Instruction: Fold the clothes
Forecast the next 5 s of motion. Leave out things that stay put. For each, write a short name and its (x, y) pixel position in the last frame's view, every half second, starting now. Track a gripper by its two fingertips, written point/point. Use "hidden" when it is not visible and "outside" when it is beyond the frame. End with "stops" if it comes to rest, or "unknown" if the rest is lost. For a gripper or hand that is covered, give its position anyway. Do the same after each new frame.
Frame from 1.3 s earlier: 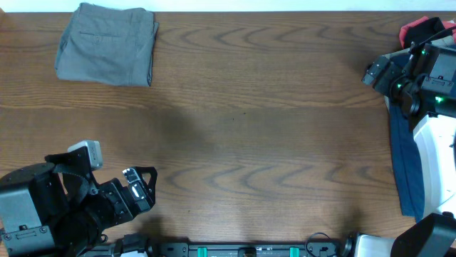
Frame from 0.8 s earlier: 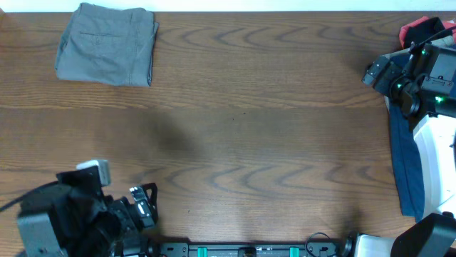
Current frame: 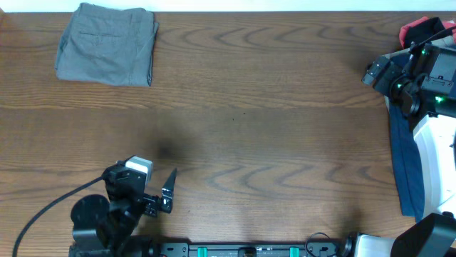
robot's left gripper: (135, 152)/(173, 169) (133, 142)/(170, 155) (127, 139)/(165, 149) (109, 143)/(148, 143) stops
robot's right gripper: (369, 66)/(399, 84) (369, 66)/(399, 84) (369, 66)/(399, 84) (369, 66)/(399, 84) (369, 66)/(399, 84) (369, 66)/(399, 84) (369, 66)/(399, 84) (372, 61)/(408, 77) (357, 110)/(397, 116) (333, 142)/(367, 142) (323, 146)/(359, 141)

